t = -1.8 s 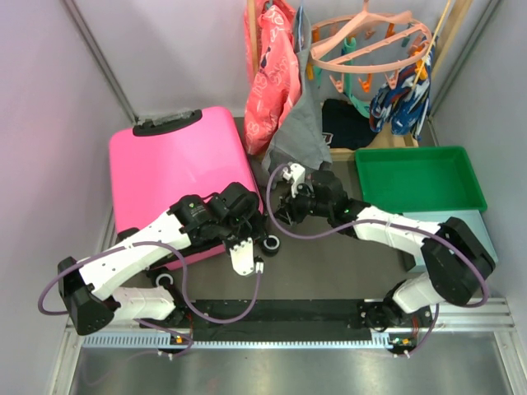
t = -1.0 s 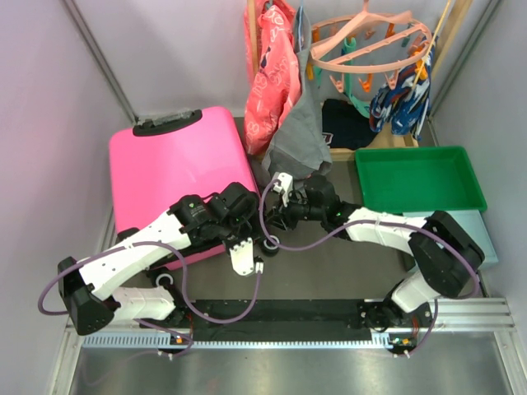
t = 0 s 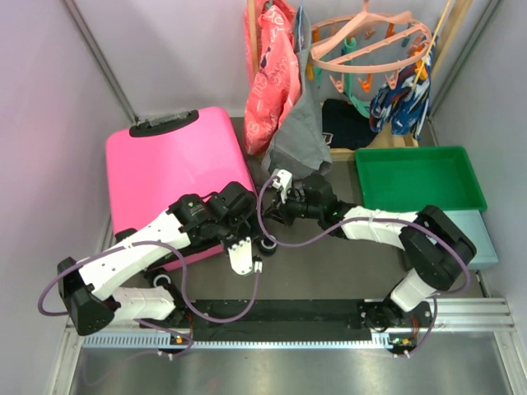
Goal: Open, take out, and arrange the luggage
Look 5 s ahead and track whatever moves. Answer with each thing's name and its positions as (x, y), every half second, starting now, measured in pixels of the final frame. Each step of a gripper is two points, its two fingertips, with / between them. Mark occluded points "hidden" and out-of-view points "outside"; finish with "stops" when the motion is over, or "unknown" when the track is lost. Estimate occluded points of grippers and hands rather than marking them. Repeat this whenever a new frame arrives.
pink suitcase: (182, 189) (182, 189) (181, 189) (176, 189) (177, 190) (177, 190) (177, 190) (177, 189) (179, 183) (183, 177) (183, 177)
robot's left gripper: (256, 215)/(237, 226) (256, 215)/(237, 226) (255, 214)/(237, 225) (252, 210)/(234, 222) (249, 177)/(245, 212) (177, 149)/(201, 176) (133, 179)/(167, 190) (117, 191)/(152, 195) (129, 193)/(157, 198) stops
robot's right gripper: (263, 214)/(263, 214) (264, 205)/(265, 205) (257, 189)/(257, 189) (252, 186)/(255, 184) (264, 174)/(281, 166) (252, 209)/(270, 193) (241, 228)/(267, 206) (247, 220)/(265, 206) (254, 187)/(273, 177) (263, 165)/(281, 154) (258, 172)/(278, 150)

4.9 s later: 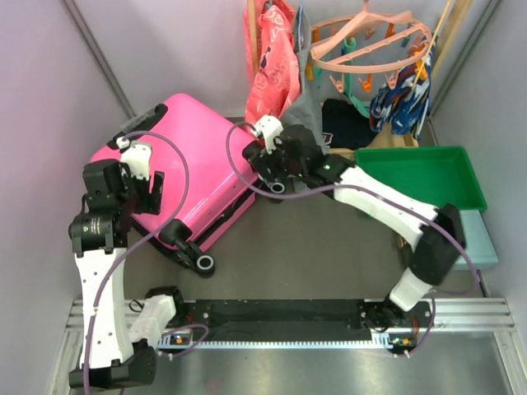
pink suitcase: (183, 177) (183, 177) (185, 177) (189, 179) (203, 188) (223, 203) (224, 203) (224, 203) (224, 203) (225, 202) (228, 191)
robot's left gripper: (129, 190)/(157, 195) (131, 189)/(160, 194) (132, 184)/(161, 190) (132, 184)/(161, 189) (132, 182)/(160, 188) (130, 181)/(159, 187) (132, 185)/(161, 191) (132, 186)/(161, 193) (132, 187)/(161, 193) (136, 177)/(166, 186) (157, 175)/(182, 195)
robot's right gripper: (259, 171)/(279, 151) (228, 228)/(221, 200) (227, 239)/(216, 217) (216, 232)/(215, 229) (238, 238)/(238, 238) (272, 253)/(270, 250) (273, 263)/(275, 234) (242, 295)/(263, 266) (247, 289)/(258, 276) (241, 272)/(252, 259) (239, 189)/(253, 178)

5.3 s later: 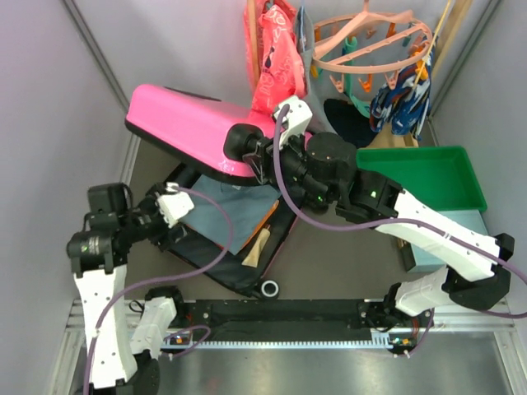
pink suitcase: (226, 183) (224, 179) (221, 179) (201, 186) (181, 193) (177, 189) (181, 186) (180, 185) (178, 183) (171, 184) (171, 185)
folded blue-grey shirt: (226, 207) (226, 207) (222, 209) (209, 209) (196, 208) (196, 212) (193, 211) (191, 212) (188, 214) stops
robot's left gripper: (172, 204)/(186, 229) (174, 239)/(171, 267) (177, 258)/(177, 259) (171, 268)/(171, 270) (154, 264)/(155, 268) (150, 256)/(159, 278) (136, 172)/(166, 194) (127, 118)/(160, 132) (150, 102)/(151, 103) (138, 106)/(139, 107) (130, 109)/(131, 110)
robot's right gripper: (247, 153)/(263, 143) (252, 140)/(269, 131) (250, 139)/(266, 129) (218, 146)/(232, 134) (195, 149)/(208, 138) (191, 131)/(204, 121) (198, 117)/(212, 108) (204, 108)/(218, 100) (203, 108)/(217, 100) (239, 160)/(266, 147) (263, 197)/(287, 193)

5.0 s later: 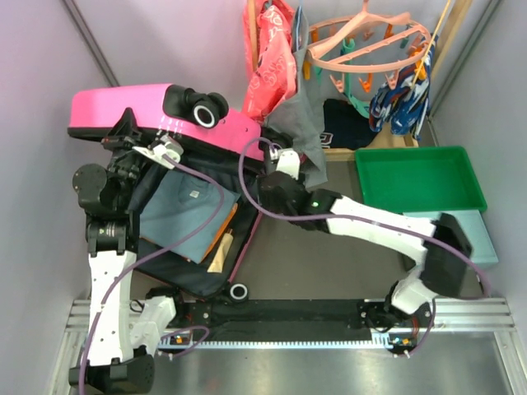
pink suitcase: (171, 185) (158, 185) (151, 175) (151, 165) (158, 158) (162, 154) (162, 161) stops
green tray: (420, 180) (420, 180) (420, 180) (420, 180) (420, 180) (420, 180) (420, 180) (420, 180) (420, 180) (413, 178) (398, 182)
folded blue-grey shirt: (184, 216) (176, 216) (171, 216) (169, 216) (167, 216) (165, 216) (165, 219) stops
robot's left gripper: (130, 109)/(131, 110) (115, 116)/(116, 116) (107, 101)/(108, 101) (121, 65)/(121, 66) (162, 53)/(163, 54) (177, 42)/(179, 46) (172, 52)/(176, 64) (157, 73)/(168, 92) (174, 115)/(192, 139) (191, 184)/(207, 204) (197, 218)/(209, 237)
robot's right gripper: (263, 197)/(287, 193) (245, 200)/(249, 199) (233, 189)/(236, 188) (224, 171)/(240, 164) (228, 202)/(243, 185) (235, 206)/(251, 190) (241, 206)/(257, 189) (304, 198)/(328, 189) (358, 202)/(381, 203) (354, 197)/(356, 197) (355, 185)/(357, 185)

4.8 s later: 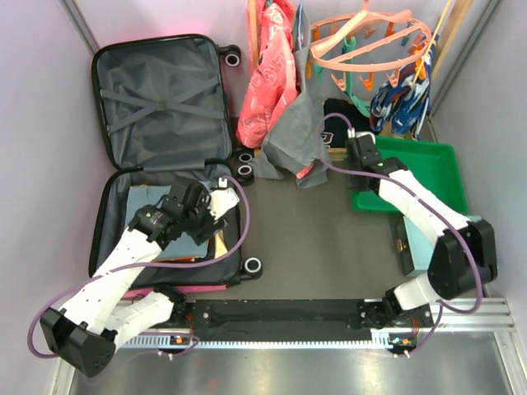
green tray: (407, 176) (378, 196) (350, 216) (328, 225) (314, 226) stops
light teal box: (445, 245) (451, 251) (456, 257) stops
robot's left gripper: (198, 213)/(210, 232) (194, 219)/(207, 238) (185, 211)/(202, 228) (178, 211)/(197, 225) (167, 210)/(189, 223) (134, 214)/(155, 218) (122, 219)/(142, 219) (117, 225)/(138, 224) (135, 226)/(138, 226) (122, 224)/(138, 222) (125, 233)/(142, 231)
robot's right gripper: (355, 186)/(357, 186) (320, 213)/(322, 213) (286, 251)/(289, 250) (266, 241)/(268, 241) (238, 226)/(256, 227) (198, 213)/(218, 210) (193, 226)/(210, 224) (189, 226)/(196, 226) (189, 224)/(190, 224) (195, 214)/(195, 213) (198, 219)/(198, 219)

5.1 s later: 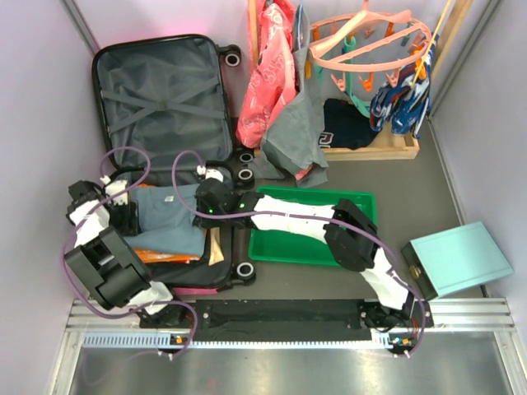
folded blue-grey shirt: (166, 220) (167, 220) (169, 220) (170, 218) (174, 212) (178, 205) (190, 199) (228, 195) (266, 190) (277, 204) (289, 218)
robot's left gripper: (123, 234)/(140, 233) (117, 241)/(135, 240) (110, 242)/(130, 242) (115, 251)/(134, 250) (132, 254)/(132, 254) (133, 245)/(133, 245) (136, 218)/(136, 218) (166, 187)/(166, 187) (231, 177)/(231, 177) (272, 172)/(272, 172) (263, 201)/(263, 201)
robot's right gripper: (195, 223)/(196, 223) (193, 228)/(209, 220) (177, 259)/(181, 238) (186, 252)/(188, 241) (188, 240)/(189, 239) (191, 223)/(191, 222) (201, 197)/(201, 196) (237, 173)/(237, 172) (305, 171)/(306, 170) (345, 171)/(346, 171) (333, 206)/(333, 205)

